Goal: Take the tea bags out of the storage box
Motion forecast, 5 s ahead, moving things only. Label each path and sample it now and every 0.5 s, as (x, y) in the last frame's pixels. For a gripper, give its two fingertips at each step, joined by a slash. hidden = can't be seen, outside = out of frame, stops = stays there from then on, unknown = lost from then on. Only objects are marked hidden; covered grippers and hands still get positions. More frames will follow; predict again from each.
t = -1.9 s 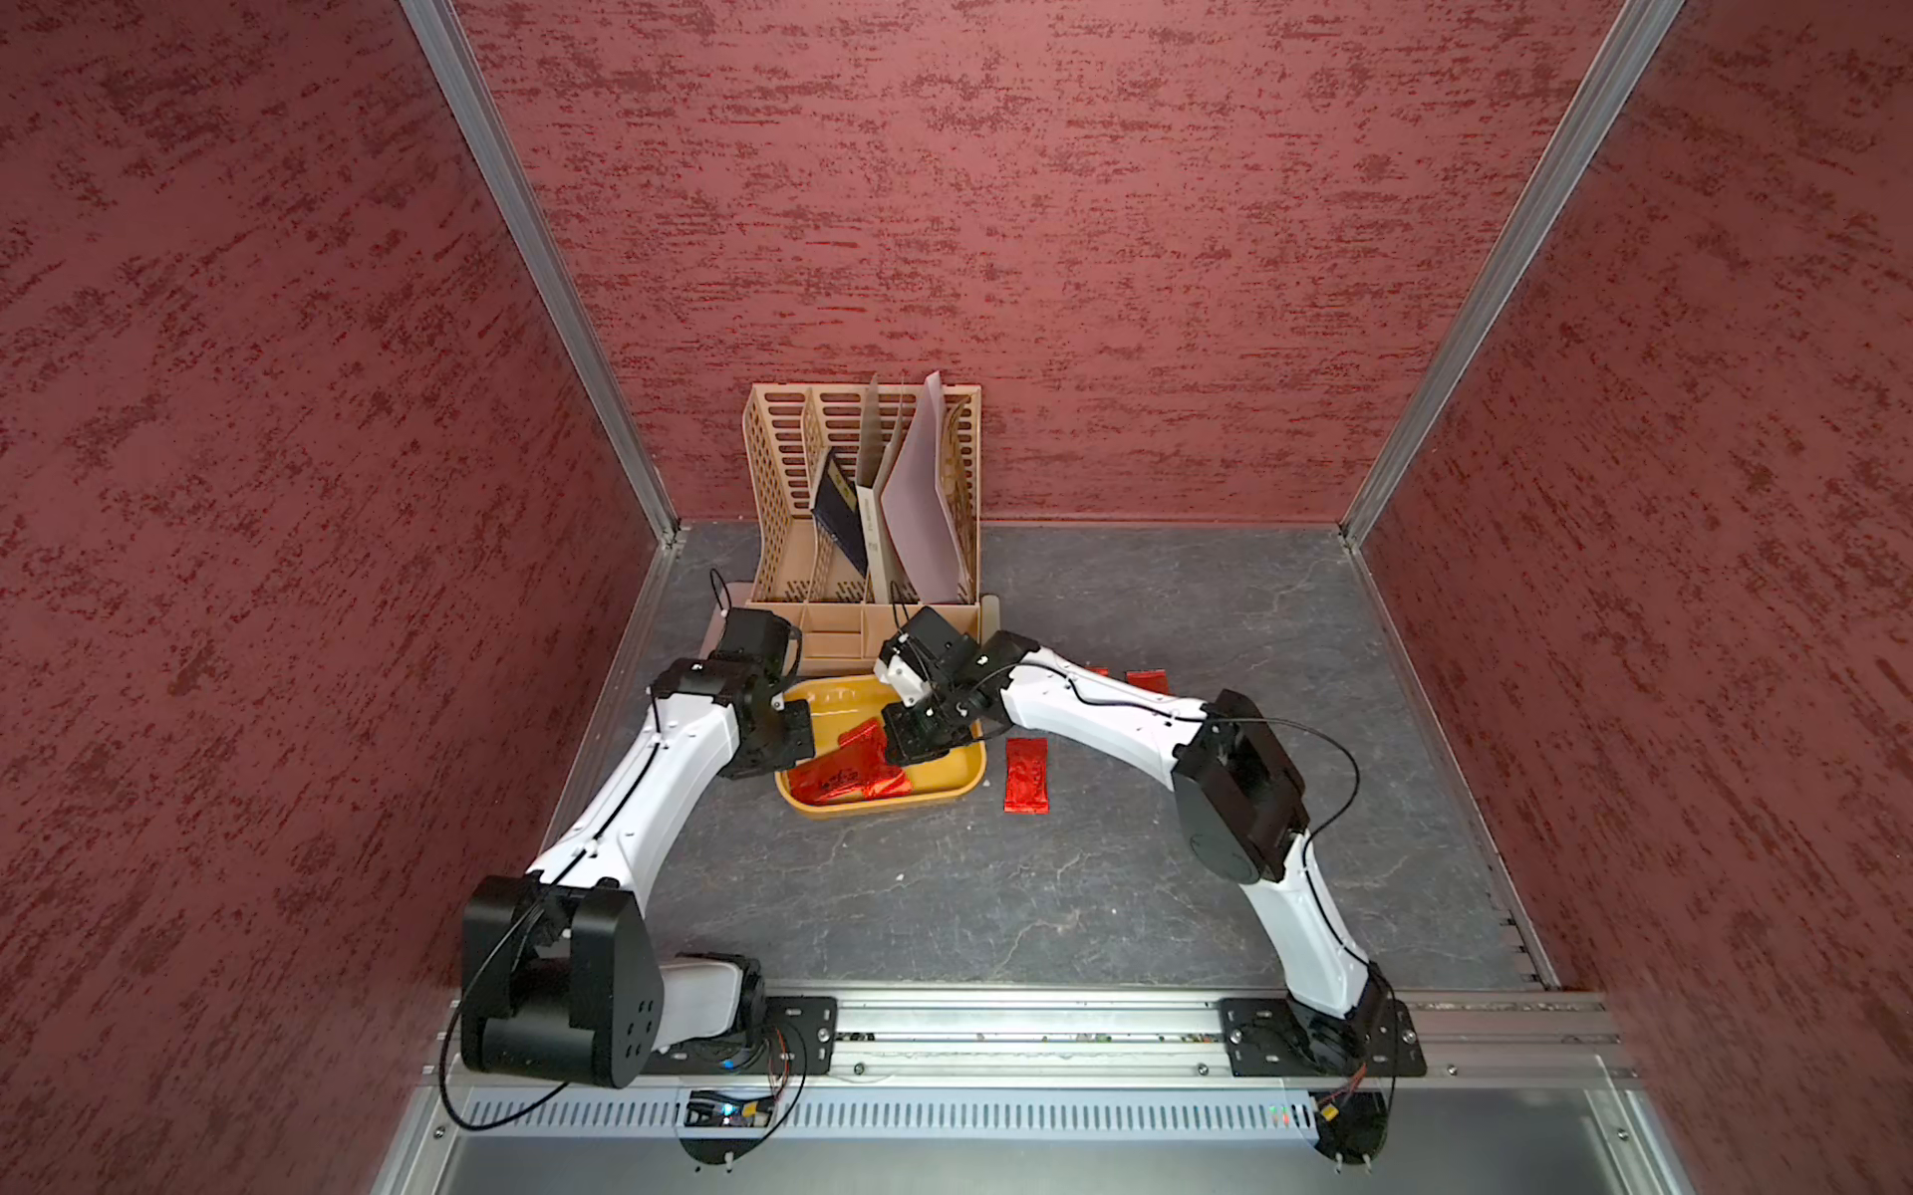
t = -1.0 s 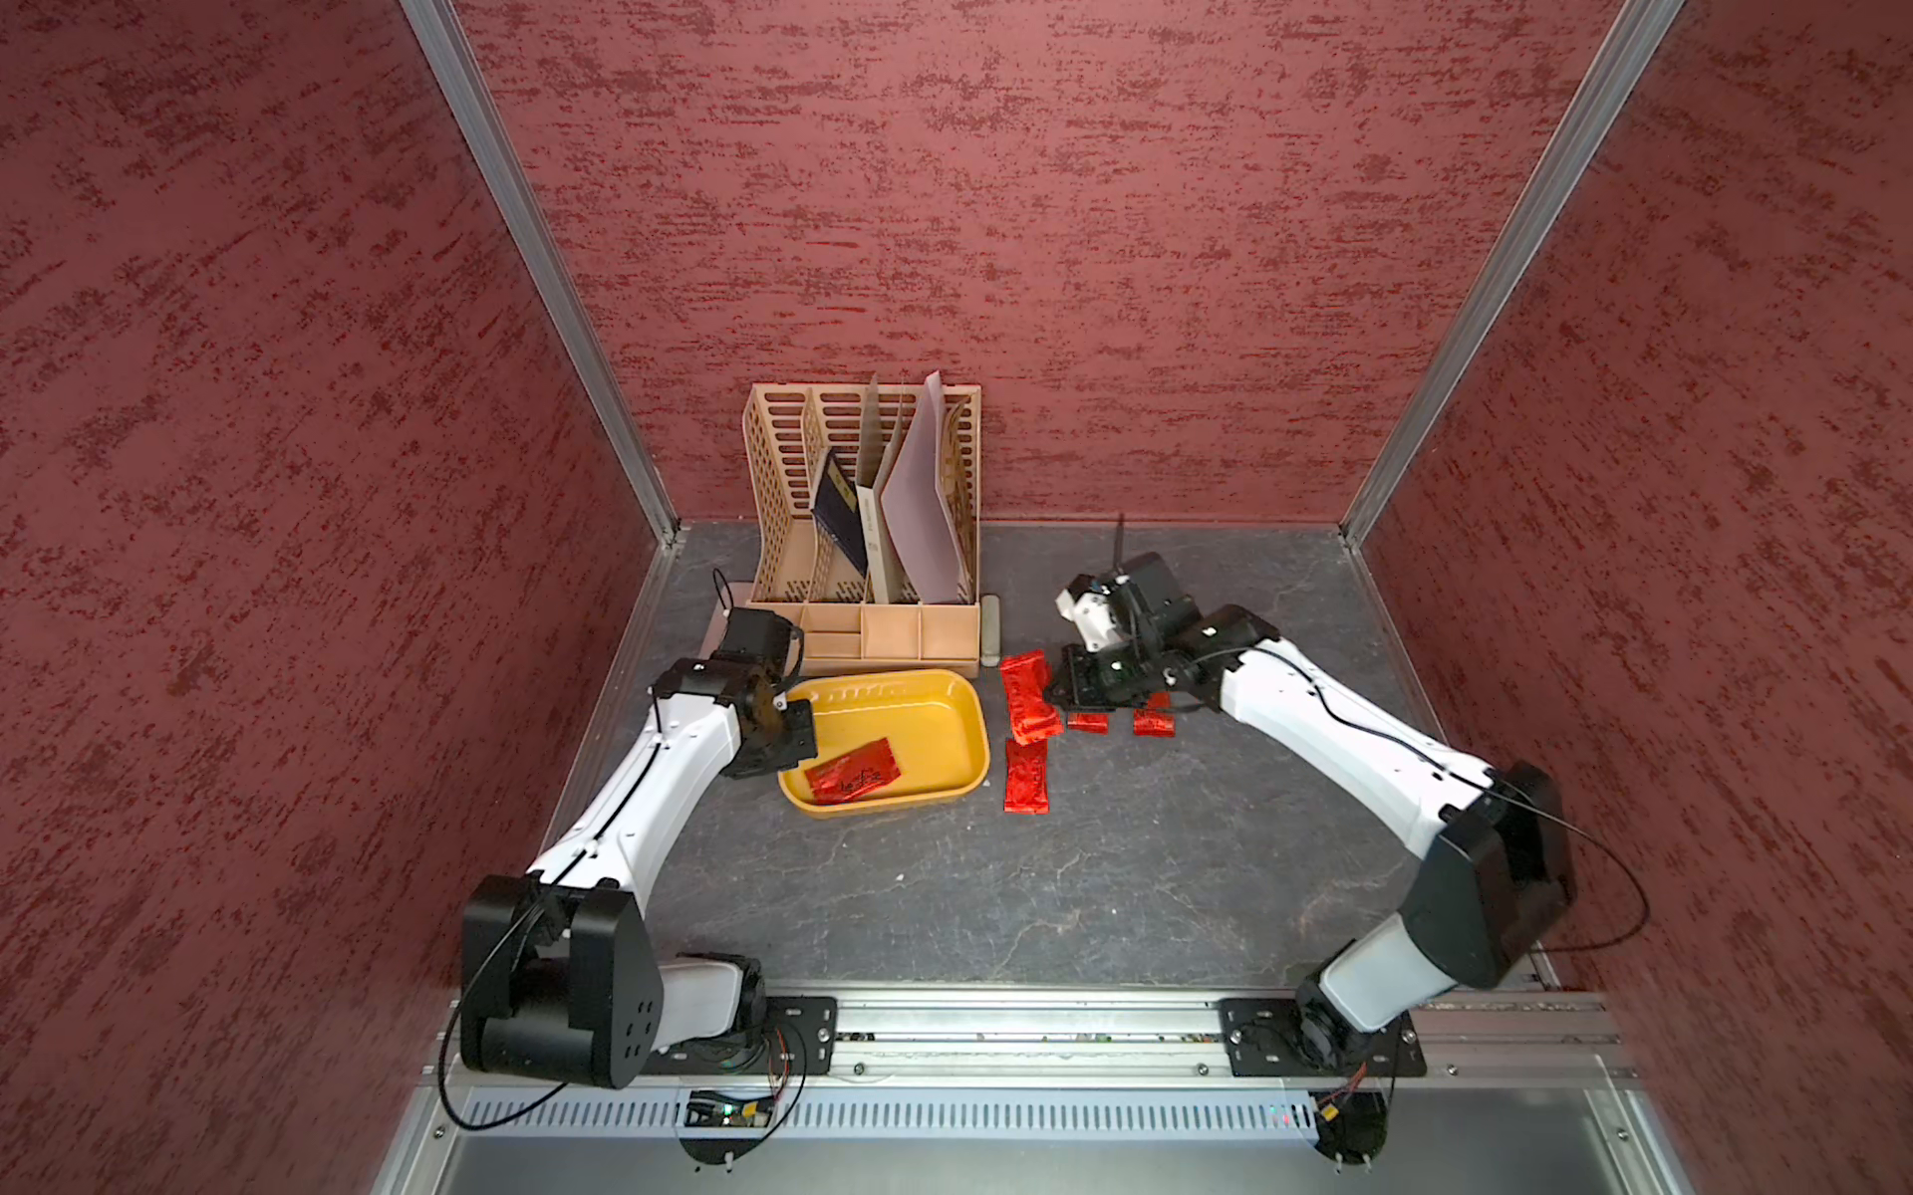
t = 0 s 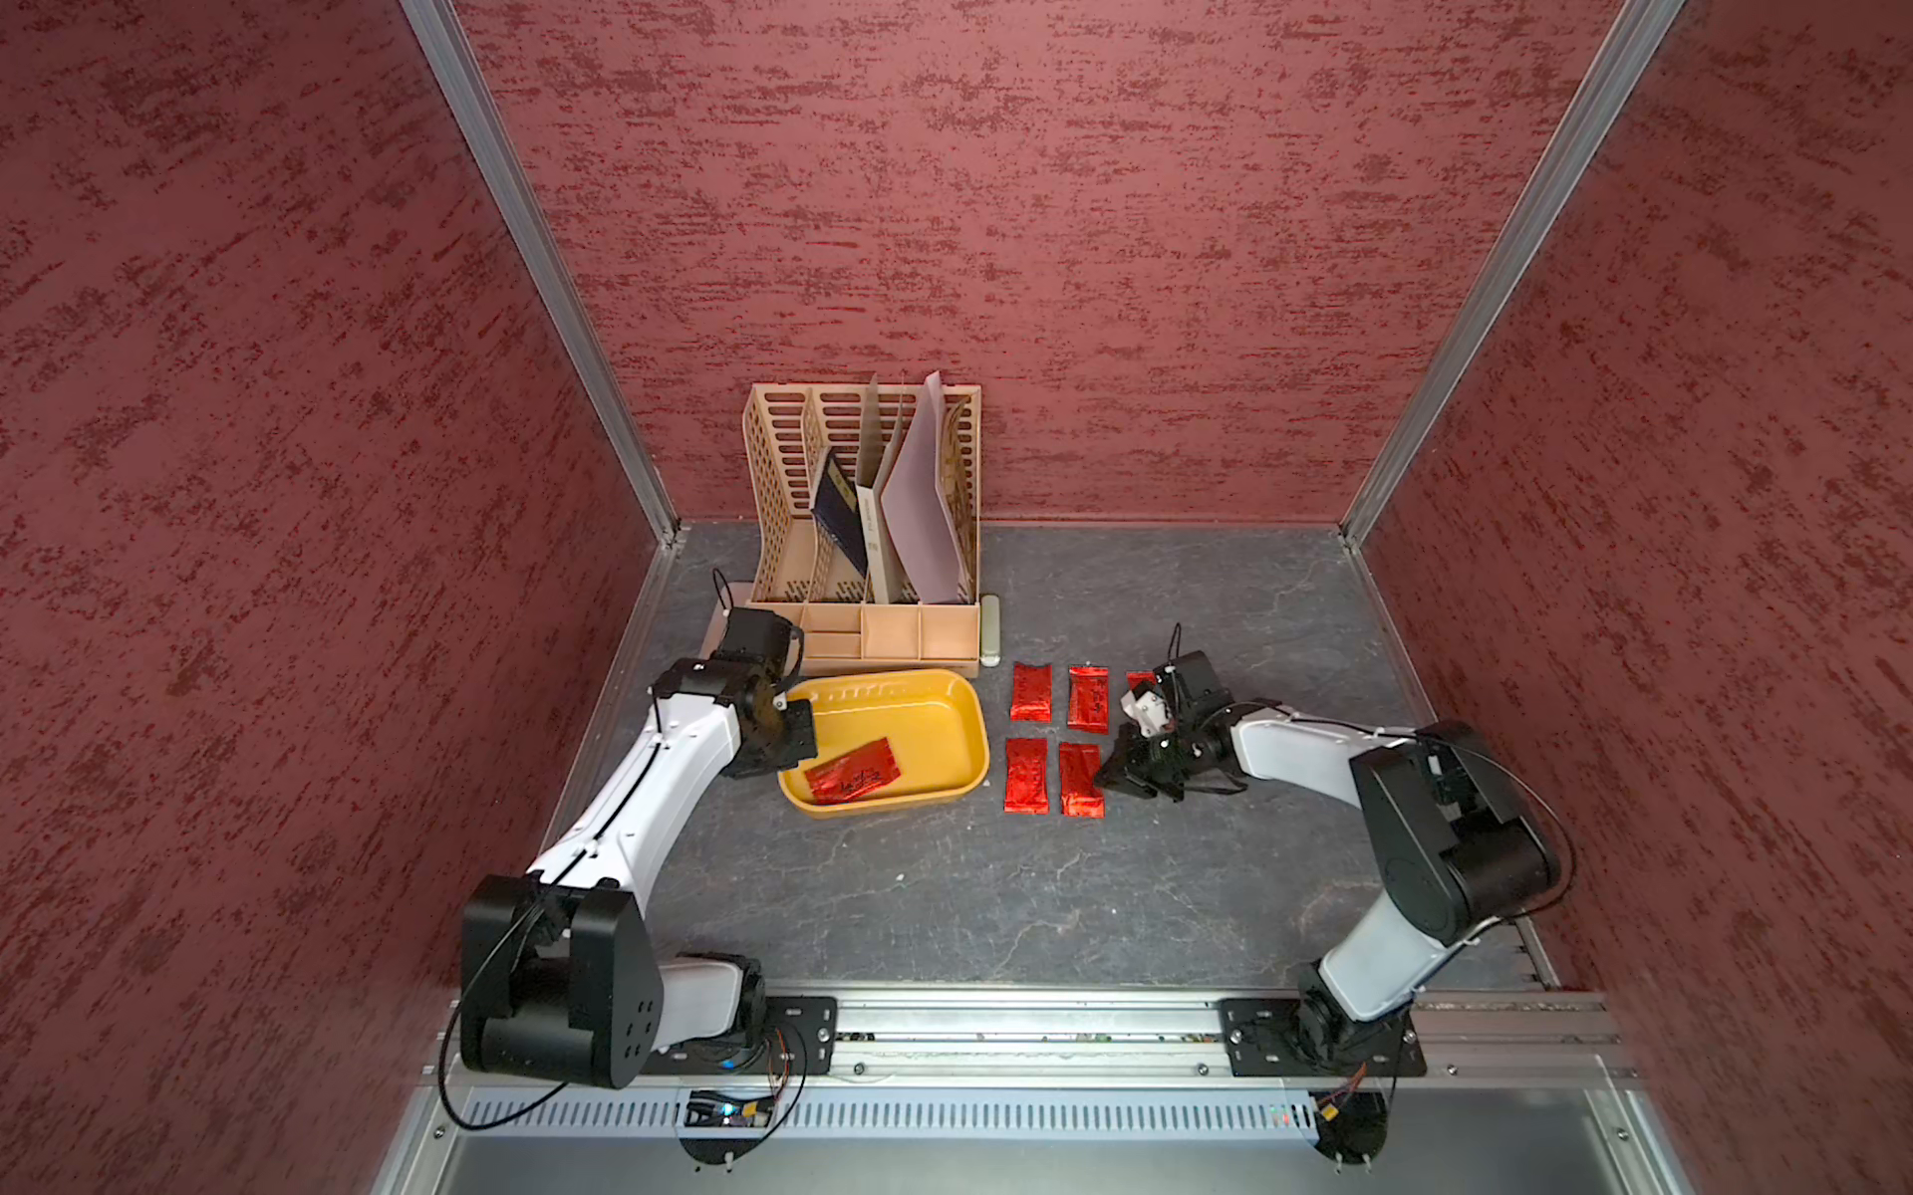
red tea bag: (852, 771) (852, 771) (852, 771) (852, 771) (852, 771) (850, 774) (845, 777) (877, 733) (1033, 735) (1149, 780) (1169, 798)
right gripper: (1097, 783)/(1097, 774) (1100, 786)/(1100, 777) (1103, 786)/(1103, 774) (1105, 781)/(1108, 767) (1025, 715)/(1030, 698) (946, 730)/(946, 714) (885, 761)/(880, 748) (917, 715)/(914, 704) (1069, 732)/(1067, 722) (1182, 793)/(1186, 782) (1200, 824)/(1207, 812)

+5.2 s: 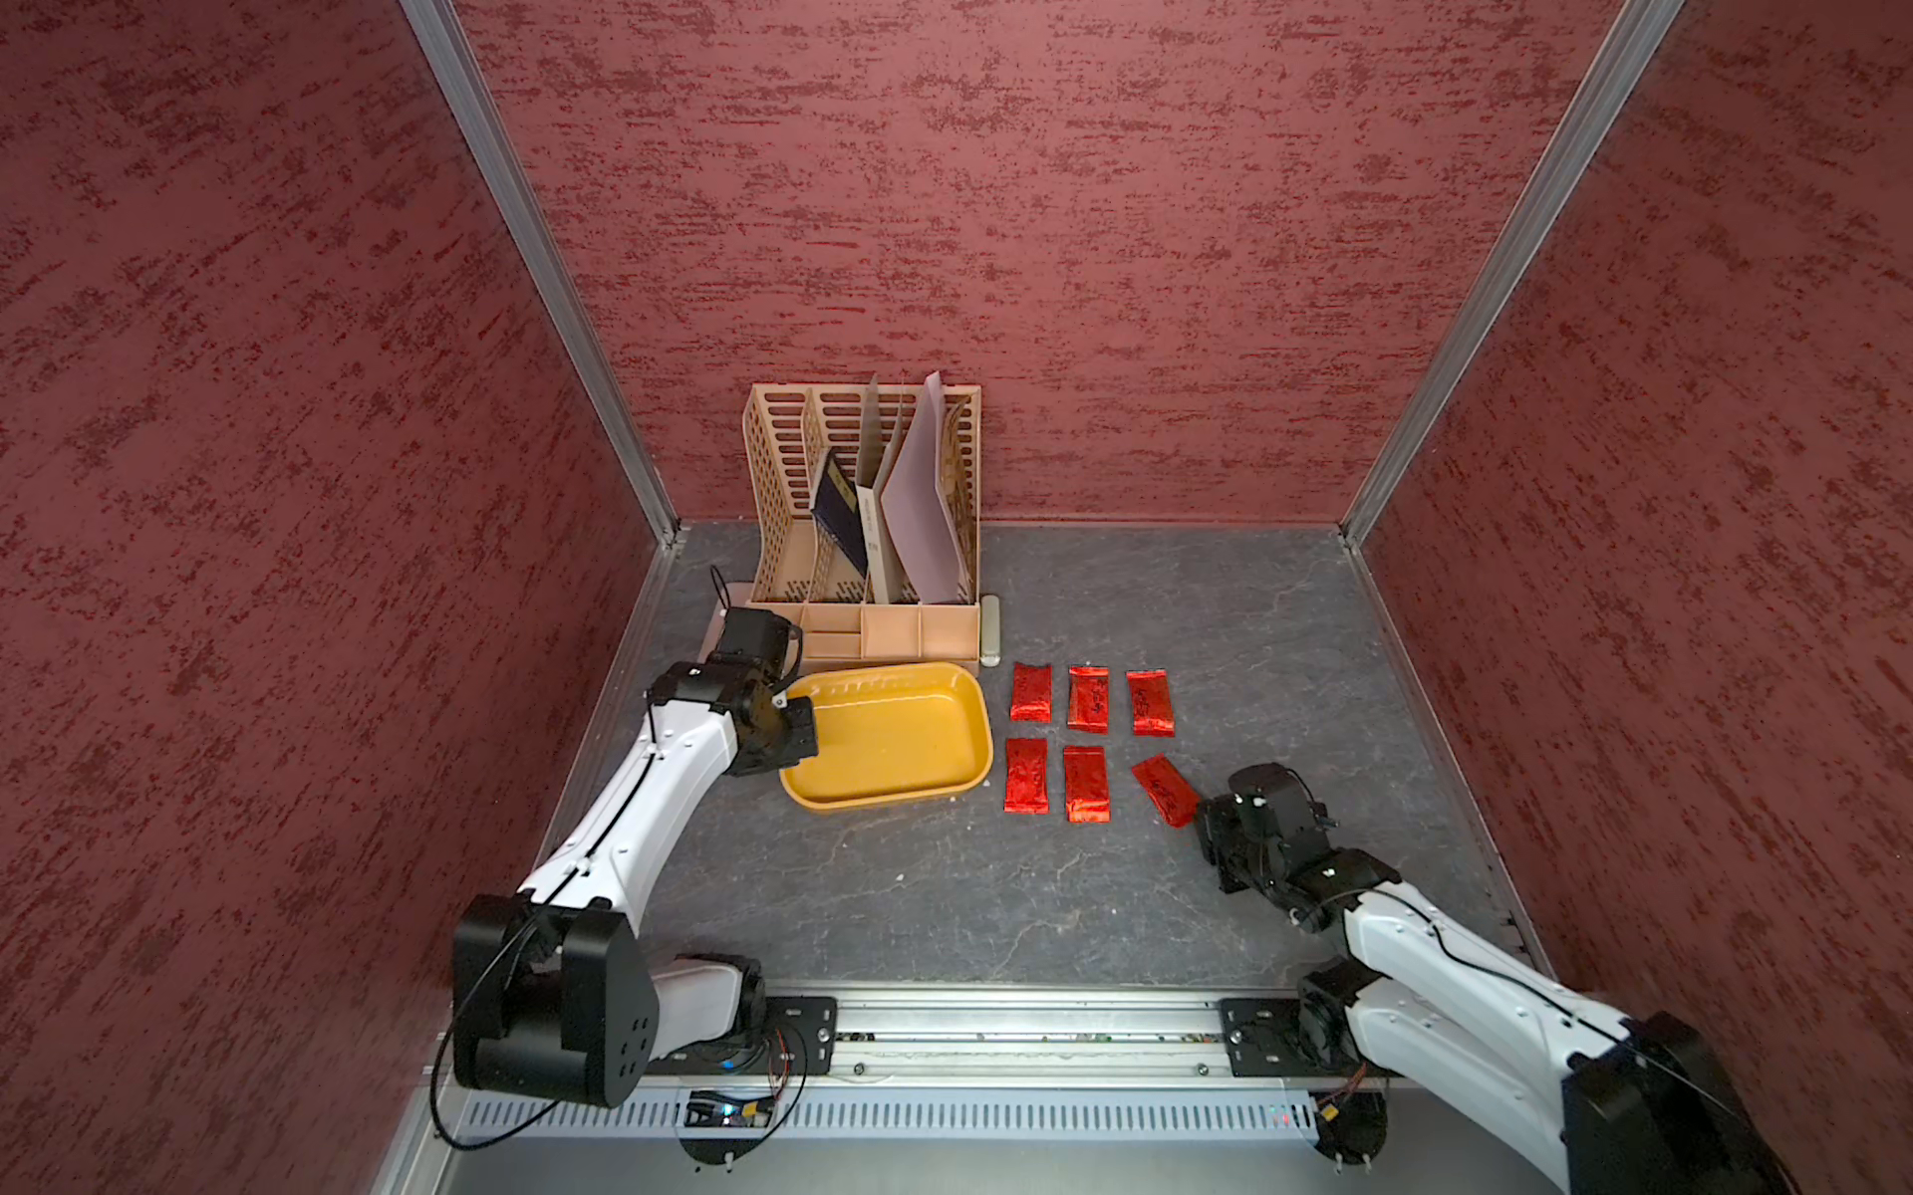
left gripper: (795, 750)/(780, 753) (795, 747)/(780, 750) (795, 747)/(780, 750) (795, 747)/(780, 750) (795, 747)/(780, 750) (795, 747)/(780, 750) (795, 747)/(780, 750) (795, 747)/(780, 750) (795, 751)/(780, 754) (799, 763)/(774, 767) (806, 762)/(747, 775)
right gripper: (1196, 822)/(1205, 810) (1188, 820)/(1199, 797) (1180, 792)/(1176, 771) (1150, 777)/(1143, 751) (1136, 785)/(1136, 756) (1136, 792)/(1136, 765) (1136, 795)/(1136, 765) (1136, 797)/(1139, 767) (1138, 791)/(1140, 759) (1151, 783)/(1152, 741) (1157, 760)/(1164, 718)

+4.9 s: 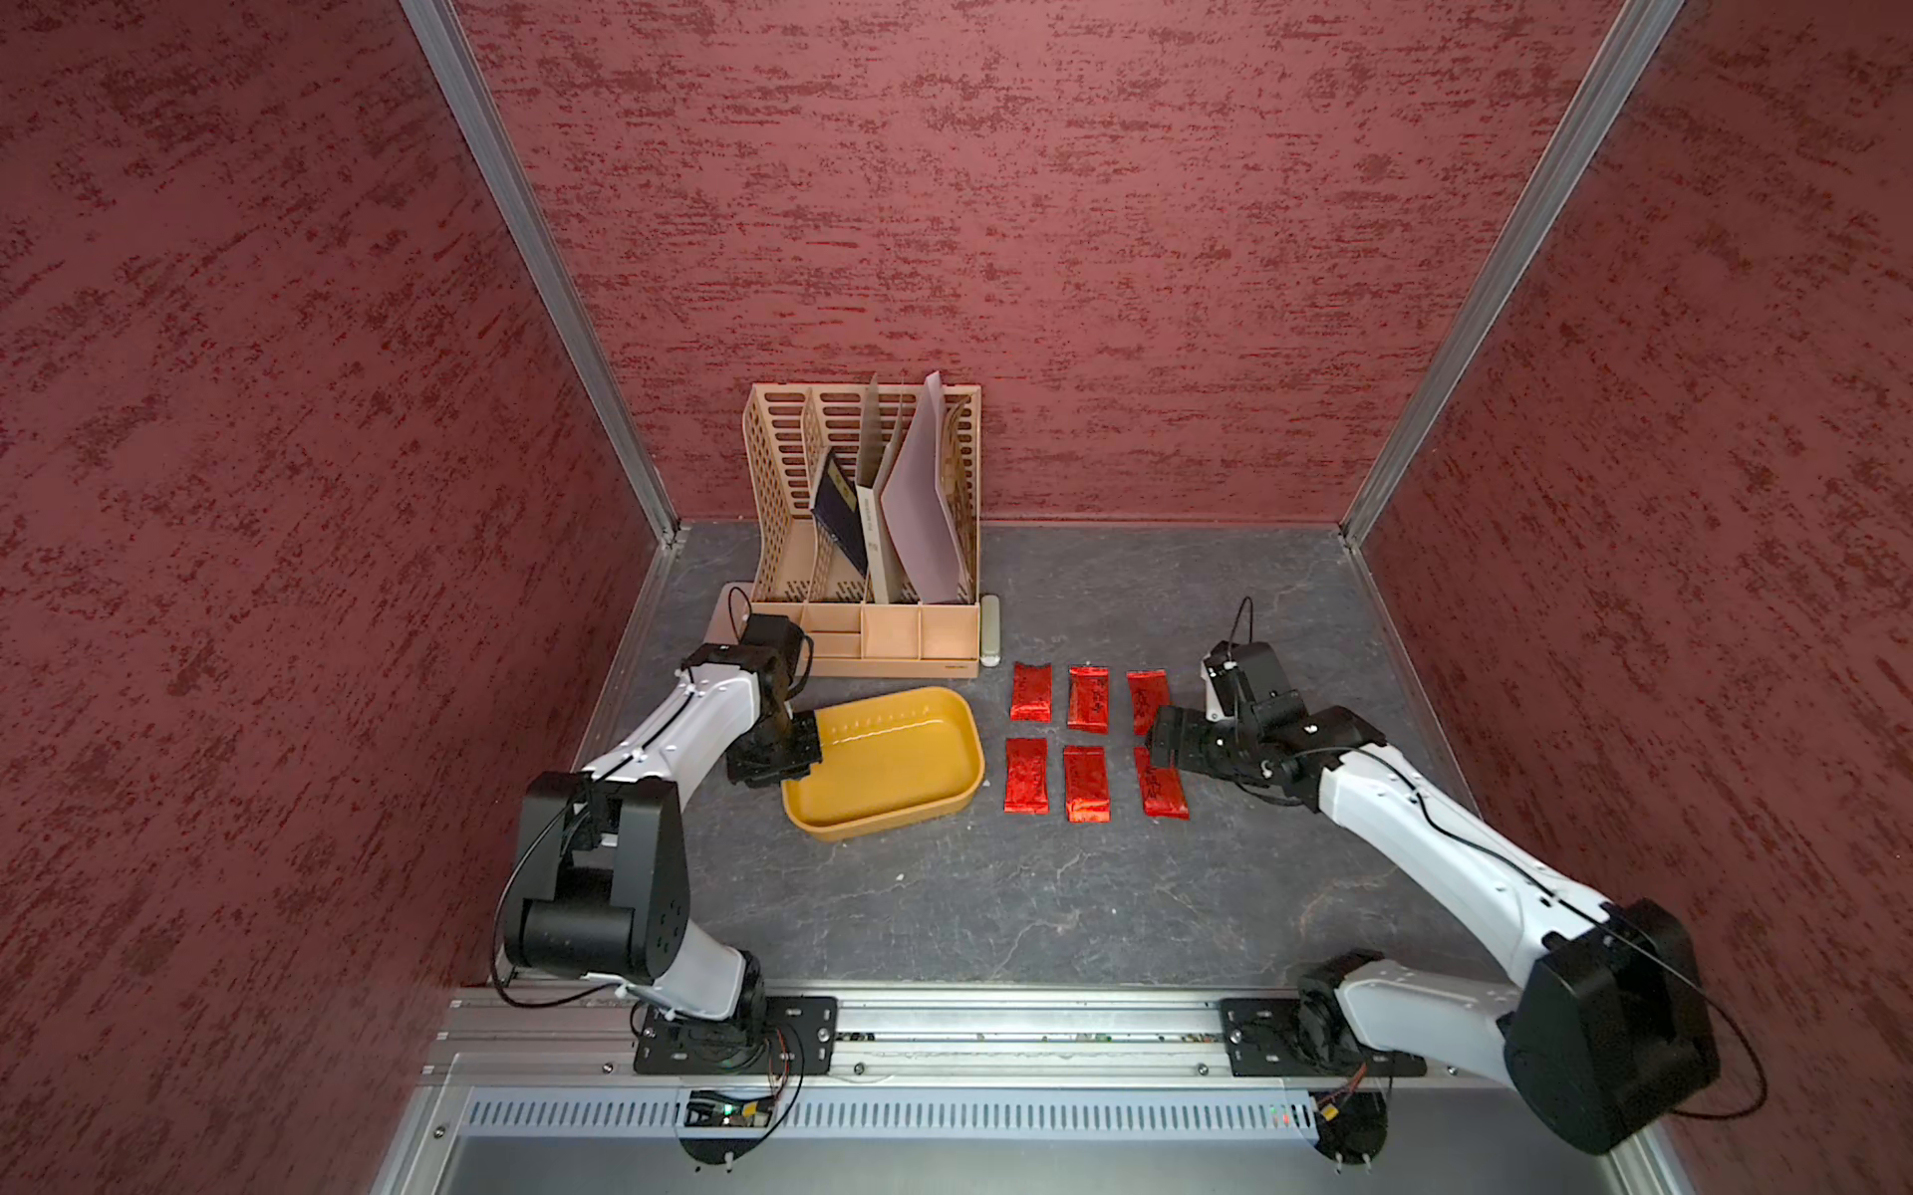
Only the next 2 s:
left gripper: (807, 771)/(753, 783) (802, 707)/(711, 721) (810, 692)/(708, 703) (813, 666)/(725, 675) (813, 659)/(726, 668)
right gripper: (1151, 762)/(1157, 720) (1196, 750)/(1209, 703) (1214, 705)/(1295, 693) (1236, 657)/(1332, 671) (1233, 657)/(1331, 672)

